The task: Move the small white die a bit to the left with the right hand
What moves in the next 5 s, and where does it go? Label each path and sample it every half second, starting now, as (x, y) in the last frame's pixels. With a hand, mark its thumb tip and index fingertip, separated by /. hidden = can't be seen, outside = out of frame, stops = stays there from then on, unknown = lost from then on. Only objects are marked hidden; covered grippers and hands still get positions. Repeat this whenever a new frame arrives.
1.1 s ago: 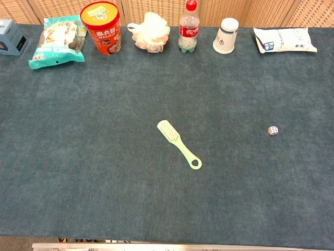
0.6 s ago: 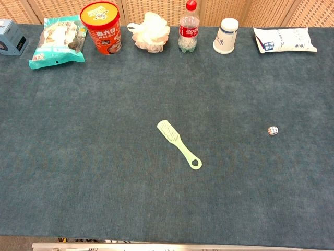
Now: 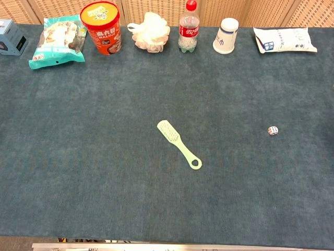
small white die: (273, 131) (273, 131) (273, 131) (273, 131) (273, 131) (273, 131) (273, 131) (272, 131) (268, 131) (265, 132) (262, 133)
right robot hand: outside (330, 100)/(315, 105) (326, 111)/(314, 119) (321, 121)/(311, 130) (308, 123)/(299, 131) (300, 122)/(292, 130) (293, 123)/(286, 131) (288, 124)/(281, 131) (283, 124)/(276, 132) (278, 125)/(271, 132) (277, 124)/(270, 131)

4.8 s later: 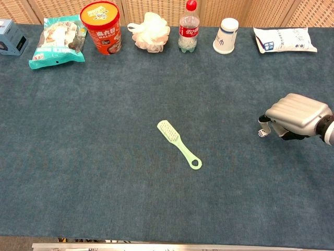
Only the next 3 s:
small white die: (262, 133) (262, 132) (262, 132) (259, 133) (256, 134) (254, 136) (253, 136)
right robot hand: (275, 125)/(268, 132) (281, 123)/(274, 130) (278, 123)/(271, 130) (273, 125)/(266, 132) (269, 126)/(261, 133) (268, 125)/(259, 132) (295, 110)/(282, 114)

